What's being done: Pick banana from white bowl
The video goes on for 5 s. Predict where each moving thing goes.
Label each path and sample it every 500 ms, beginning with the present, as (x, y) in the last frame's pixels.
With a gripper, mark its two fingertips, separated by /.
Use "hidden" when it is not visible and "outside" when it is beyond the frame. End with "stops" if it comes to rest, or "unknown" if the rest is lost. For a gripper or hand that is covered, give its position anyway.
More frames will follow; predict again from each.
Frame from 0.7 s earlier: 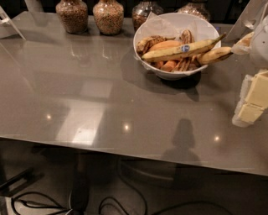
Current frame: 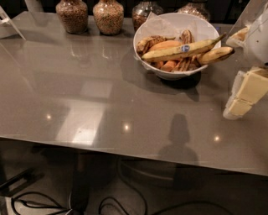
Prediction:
robot gripper with cream fingers: (229, 116)/(228, 42) (204, 93)/(203, 21) (195, 85)/(193, 13) (193, 80)/(189, 9) (184, 66)/(181, 15) (176, 54)/(173, 30) (175, 52)/(172, 36) (177, 58)/(175, 33) (179, 58)/(176, 32) (180, 58)/(177, 35) (182, 64)/(178, 41)

